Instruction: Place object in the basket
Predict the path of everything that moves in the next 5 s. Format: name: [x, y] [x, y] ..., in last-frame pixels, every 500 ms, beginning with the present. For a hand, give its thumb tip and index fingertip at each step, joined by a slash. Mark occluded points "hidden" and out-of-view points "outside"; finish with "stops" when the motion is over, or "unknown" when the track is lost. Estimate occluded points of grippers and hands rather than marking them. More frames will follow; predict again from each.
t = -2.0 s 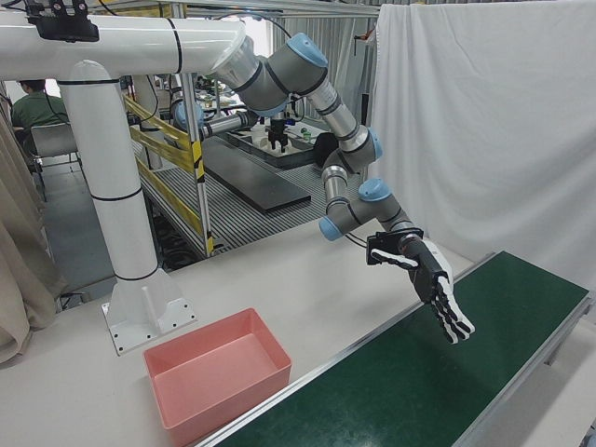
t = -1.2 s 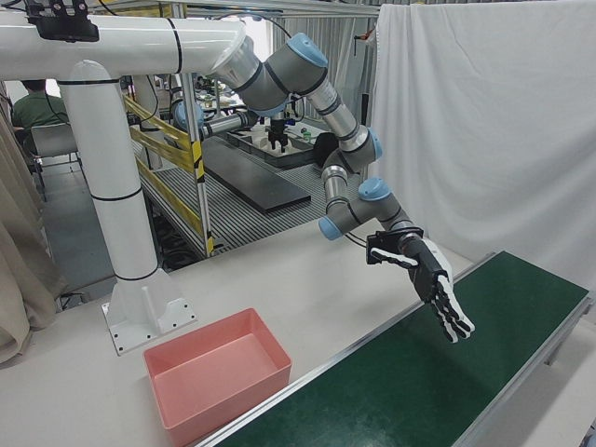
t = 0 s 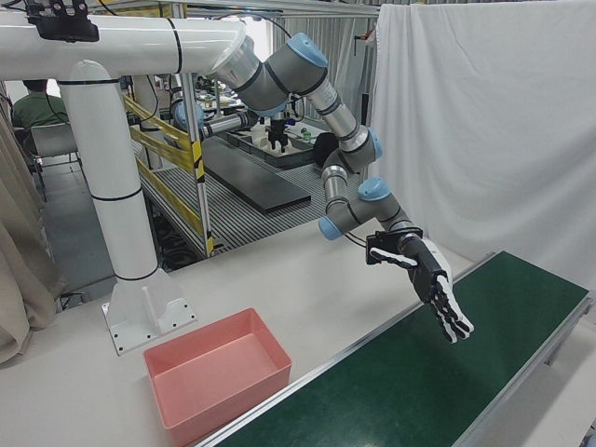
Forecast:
five-fingered robot hand: [372, 251]/[471, 329] [372, 251]/[471, 329] [373, 250]/[474, 327] stops

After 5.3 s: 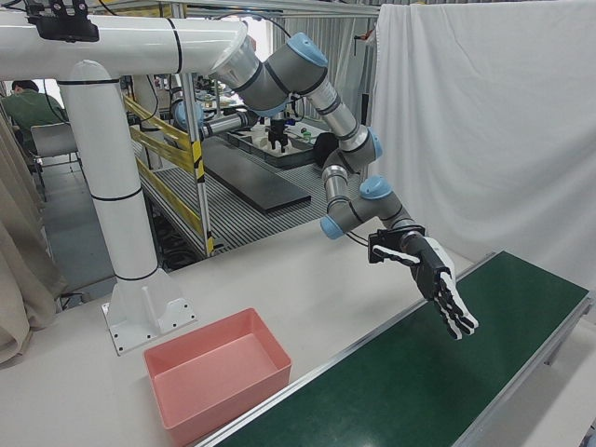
clear plastic bottle with red cap: hidden hidden hidden hidden hidden hidden hidden [217, 445] [241, 440] [266, 435] [288, 430]
five-fingered robot hand: [374, 249]/[477, 325] [375, 248]/[477, 324] [375, 248]/[478, 324] [375, 248]/[478, 323] [375, 247]/[478, 323] [375, 247]/[479, 322] [375, 248]/[478, 323] [372, 250]/[475, 326] [358, 260]/[463, 342] [344, 271]/[451, 357] [335, 282]/[446, 372]

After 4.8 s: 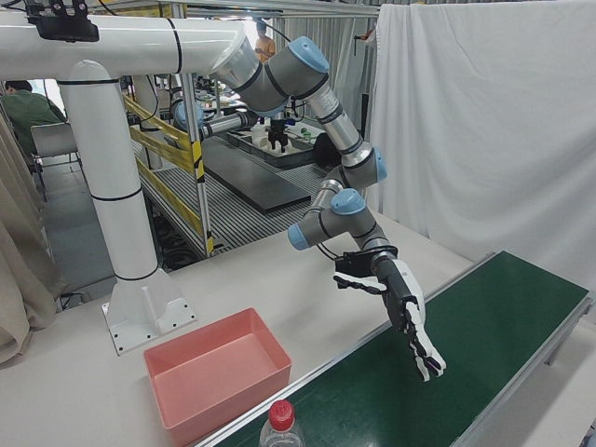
clear plastic bottle with red cap: [281, 432] [298, 426] [315, 420] [328, 414] [341, 408] [354, 402] [360, 386] [351, 349] [336, 316] [276, 306] [225, 301]
five-fingered robot hand: [335, 277]/[444, 367] [334, 289]/[450, 379] [333, 300]/[456, 392] [335, 321]/[459, 419] [325, 325]/[445, 429] [316, 330]/[431, 439] [311, 331]/[410, 430] [315, 325]/[378, 382] [312, 318]/[341, 338] [253, 304]/[268, 325] [204, 287]/[204, 315]

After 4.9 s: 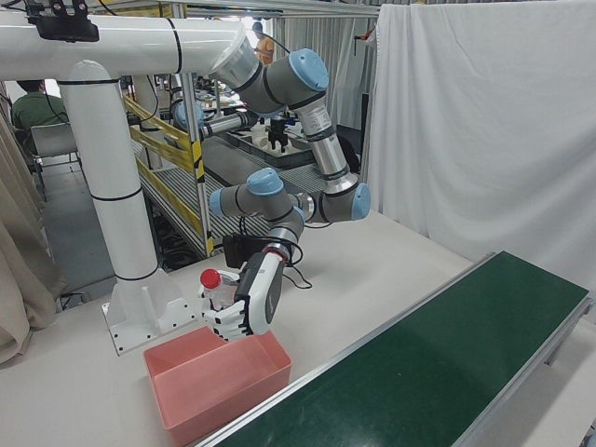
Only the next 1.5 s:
clear plastic bottle with red cap: [223, 298] [231, 321] [225, 346] [207, 374]
five-fingered robot hand: [202, 291]/[205, 315] [214, 257]/[199, 319] [221, 238]/[195, 318] [223, 232]/[195, 312]

